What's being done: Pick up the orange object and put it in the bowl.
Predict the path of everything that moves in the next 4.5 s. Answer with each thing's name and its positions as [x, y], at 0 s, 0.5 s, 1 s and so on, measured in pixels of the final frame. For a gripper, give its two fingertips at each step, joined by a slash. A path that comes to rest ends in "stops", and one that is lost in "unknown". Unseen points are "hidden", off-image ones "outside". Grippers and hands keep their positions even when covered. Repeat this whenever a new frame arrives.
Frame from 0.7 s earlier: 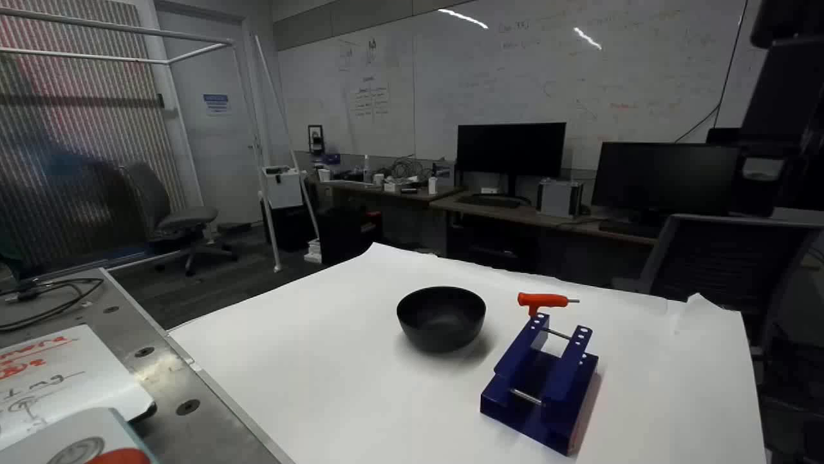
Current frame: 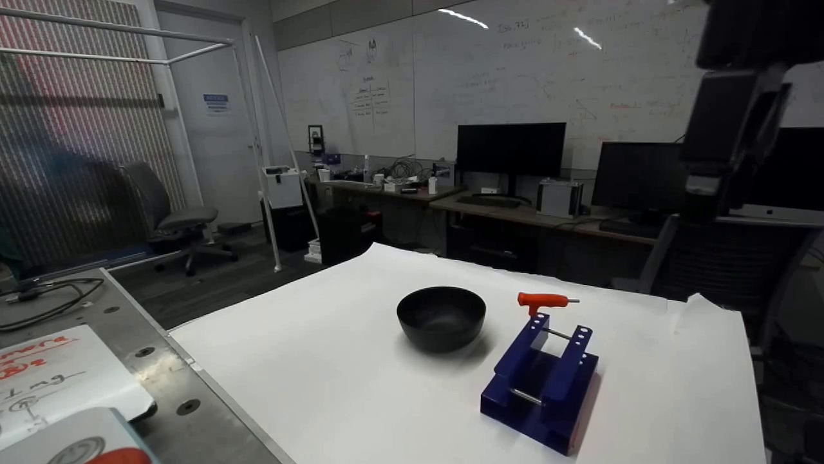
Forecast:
orange T-handle hex key: [541, 309] [541, 309] [541, 309] [541, 310] [541, 310] [533, 294] [517, 257] [501, 221] [466, 238] [455, 276]
gripper: [724, 207]/[696, 224] [578, 221]/[537, 235] [543, 252]/[508, 265] [557, 284]/[538, 302] [557, 301]/[542, 318] [549, 306]/[544, 311] [542, 277]/[537, 281] [528, 209]/[520, 209] [472, 231]/[462, 229] [463, 278]/[453, 276]

